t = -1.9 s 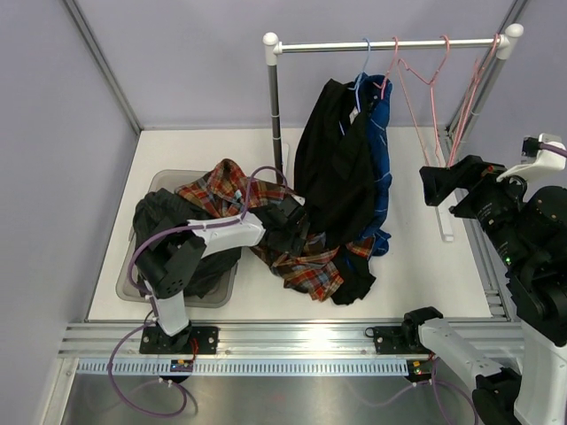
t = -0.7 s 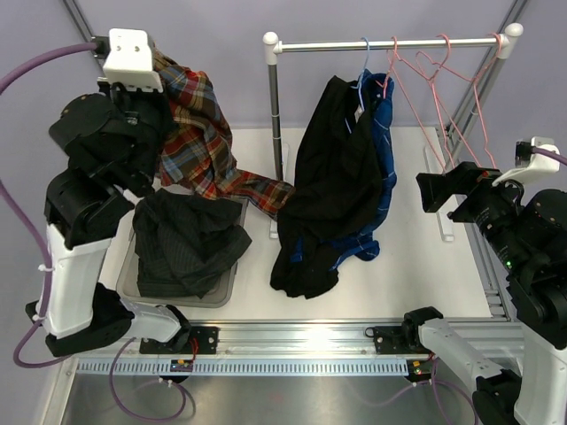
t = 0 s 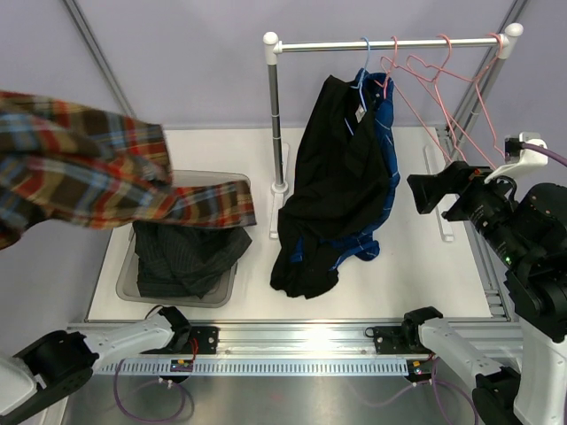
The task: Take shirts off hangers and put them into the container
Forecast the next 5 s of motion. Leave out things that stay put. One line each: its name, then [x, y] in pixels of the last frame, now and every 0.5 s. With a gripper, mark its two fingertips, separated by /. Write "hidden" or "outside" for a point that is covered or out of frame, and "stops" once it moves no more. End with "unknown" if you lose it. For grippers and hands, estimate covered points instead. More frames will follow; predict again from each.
red plaid shirt: [89, 168] [62, 208] [152, 208] [185, 216] [184, 229] [188, 237] [192, 240] stops
black shirt: [331, 191] [331, 191] [331, 191] [331, 191] [331, 191] [331, 191] [331, 191] [329, 191] [328, 185] [333, 189] [328, 206]
blue hanger: [358, 108] [358, 108] [358, 108] [358, 108] [358, 108] [358, 108] [358, 108] [356, 109] [353, 99] [351, 114] [340, 146]
robot's left gripper: outside outside [189, 149]/[191, 149] [132, 175]/[134, 174] [111, 181]/[113, 180] [192, 212]/[193, 212] [203, 217]/[217, 205] [193, 190]/[215, 180] [260, 163]/[282, 173] [280, 175]/[304, 191] [292, 117]/[319, 138]
robot's right gripper: [411, 175]/[448, 175] [407, 175]/[443, 175] [412, 181]/[448, 180] [406, 187]/[441, 185] [403, 190]/[438, 186] [400, 191]/[434, 188] [376, 160]/[407, 158] [347, 127]/[368, 126] [350, 123]/[353, 122] [364, 100]/[364, 100] [346, 174]/[346, 174]

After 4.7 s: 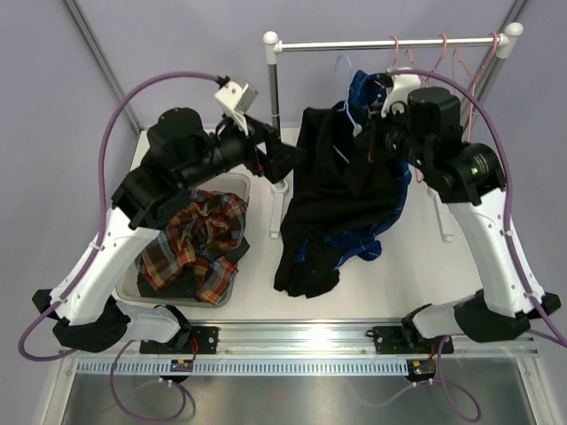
black shirt: [334, 198] [322, 212] [311, 226] [301, 230] [293, 227] [290, 227] [284, 232] [263, 242] [260, 249] [270, 242] [266, 247]
blue plaid shirt: [363, 179] [362, 175] [361, 172] [358, 170] [354, 170] [353, 170] [353, 170] [356, 168] [353, 170] [350, 170] [347, 172]
blue hanger: [349, 135] [331, 157] [313, 179] [300, 184] [290, 177] [287, 177] [277, 185] [265, 192] [269, 184] [287, 147] [298, 155]
pink hanger: [383, 108] [381, 108] [378, 108] [374, 108] [368, 108] [367, 108] [366, 108] stops
robot's left gripper: [281, 133]/[307, 153] [302, 128]/[328, 147] [325, 142]/[325, 143] [296, 117]/[297, 118] [290, 128]/[291, 128] [292, 130]/[292, 130] [265, 153]/[265, 153] [245, 168]/[245, 169] [253, 159]/[254, 160] [275, 89]/[276, 89] [297, 105]/[297, 106]
robot's right gripper: [359, 139]/[359, 139] [339, 186]/[339, 186] [324, 195]/[327, 193] [340, 224]/[364, 208] [321, 202]/[345, 191] [318, 176]/[318, 176] [353, 161]/[353, 161] [339, 176]/[339, 176] [317, 202]/[317, 202] [337, 215]/[337, 215] [341, 228]/[372, 220]

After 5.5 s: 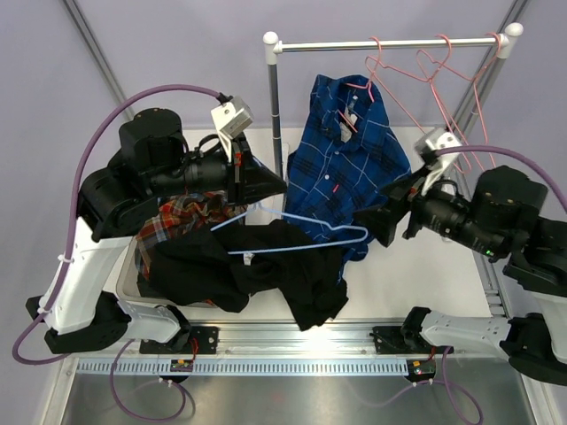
black shirt: [255, 267] [246, 268] [247, 268] [249, 267] [253, 262] [266, 253] [280, 245] [291, 241] [293, 256] [292, 265] [252, 244]
blue hanger: [283, 228] [279, 250] [289, 247] [297, 243] [300, 230] [322, 216] [344, 202] [371, 192] [435, 171] [457, 142] [432, 145]
robot's left gripper: [287, 186]/[287, 187] [290, 209]/[290, 210] [300, 206]/[300, 206] [308, 198]/[308, 199] [281, 169]/[296, 202] [215, 203]/[245, 220] [258, 224]/[287, 232] [279, 236]/[306, 241] [284, 262]/[296, 264] [302, 268]/[302, 268] [251, 216]/[251, 216]
robot's right gripper: [351, 212]/[376, 189] [321, 255]/[329, 233] [321, 264]/[327, 243] [321, 270]/[325, 250] [329, 253]/[329, 253] [362, 228]/[362, 228] [368, 226]/[368, 226] [380, 234]/[380, 234] [441, 219]/[441, 219] [440, 183]/[440, 183] [425, 184]/[425, 184]

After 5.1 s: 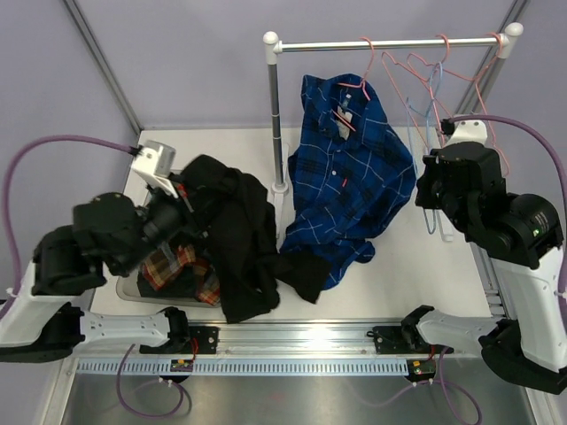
red plaid shirt: [191, 241] [191, 241] [191, 241] [193, 243] [195, 246] [196, 249] stops
black shirt: [241, 237] [203, 190] [191, 156] [185, 175] [179, 195] [184, 210] [190, 220] stops
blue plaid shirt: [346, 182] [332, 188] [334, 186] [334, 186] [334, 186] [334, 186] [334, 186] [334, 186] [334, 186] [332, 186] [336, 167]
blue hanger: [425, 146] [405, 108] [403, 93] [400, 91] [398, 89] stops
pink hanger: [356, 108] [355, 108] [355, 108] [355, 108] [355, 108] [355, 108] [355, 108] [355, 108] [355, 108] [351, 108] [348, 88]
robot's left gripper: [229, 195]/[230, 195] [202, 130]/[202, 130] [163, 92]/[164, 92] [95, 75]/[95, 75] [152, 130]/[152, 130] [195, 187]/[195, 187] [210, 227]/[210, 227] [214, 225]/[214, 225] [202, 223]/[218, 206] [146, 166]/[172, 163] [223, 183]/[241, 189]
robot's right gripper: [421, 182]/[421, 182] [404, 143]/[404, 143] [402, 128]/[402, 128] [399, 124]/[399, 124] [381, 141]/[410, 145] [399, 152]/[437, 155] [378, 152]/[411, 151] [353, 128]/[376, 128] [356, 129]/[373, 128] [355, 144]/[356, 143] [355, 124]/[355, 124]

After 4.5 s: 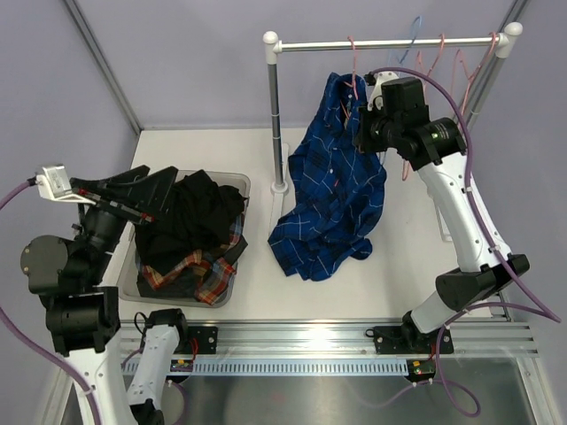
blue plaid shirt: [331, 186] [337, 166] [338, 195] [338, 226] [339, 256] [332, 256] [324, 255] [315, 254] stops
pink hanger: [351, 108] [348, 86] [342, 122] [336, 159] [330, 195] [313, 204] [295, 212] [277, 221] [278, 225] stops
robot's left gripper: [150, 165]/[175, 164] [226, 183]/[243, 189] [274, 155]/[292, 167] [322, 156]/[340, 171] [336, 164]/[350, 174] [335, 164]/[336, 164] [306, 175]/[307, 176] [281, 187]/[281, 187] [283, 194]/[283, 194] [282, 196]/[283, 196] [283, 198]/[283, 199]
robot's right gripper: [356, 142]/[356, 142] [354, 127]/[354, 127] [344, 210]/[344, 210] [343, 232]/[343, 232] [342, 237]/[342, 237] [344, 235]/[368, 222] [387, 133]/[387, 133] [405, 77]/[405, 77] [401, 56]/[401, 56] [396, 43]/[396, 43] [405, 28]/[405, 28]

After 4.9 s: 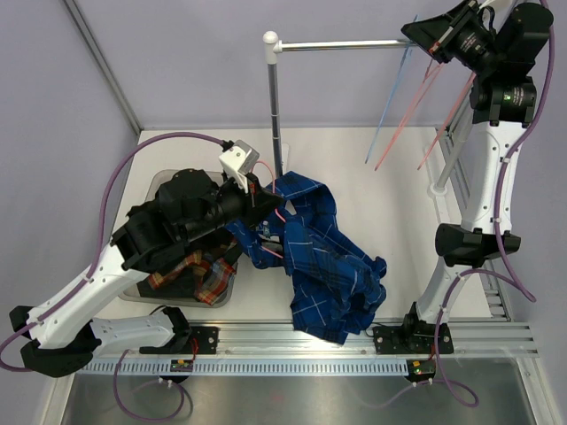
blue plaid shirt: [315, 254] [315, 254] [315, 255] [315, 255] [309, 249] [302, 243] [297, 237] [297, 236] [309, 236] [319, 235] [289, 235]
pink hanger: [278, 228] [279, 230] [279, 231] [280, 233] [278, 215] [275, 197] [273, 181] [273, 181] [262, 174] [245, 174] [224, 178]
robot's left gripper: [283, 198]/[283, 199] [284, 199]/[284, 200] [287, 204]/[287, 204] [286, 205]/[287, 205] [286, 185]/[287, 186] [288, 147]/[289, 148] [279, 142]/[280, 142] [278, 141]/[279, 141] [252, 133]/[253, 134] [220, 133]/[221, 133] [185, 142]/[186, 142]
robot's right gripper: [404, 29]/[404, 29] [411, 22]/[411, 22] [425, 31]/[425, 31] [415, 51]/[428, 56] [381, 141]/[407, 141] [380, 222]/[399, 213] [363, 239]/[375, 229] [361, 235]/[361, 235] [388, 236]/[388, 236] [433, 251]/[433, 251] [400, 226]/[400, 226]

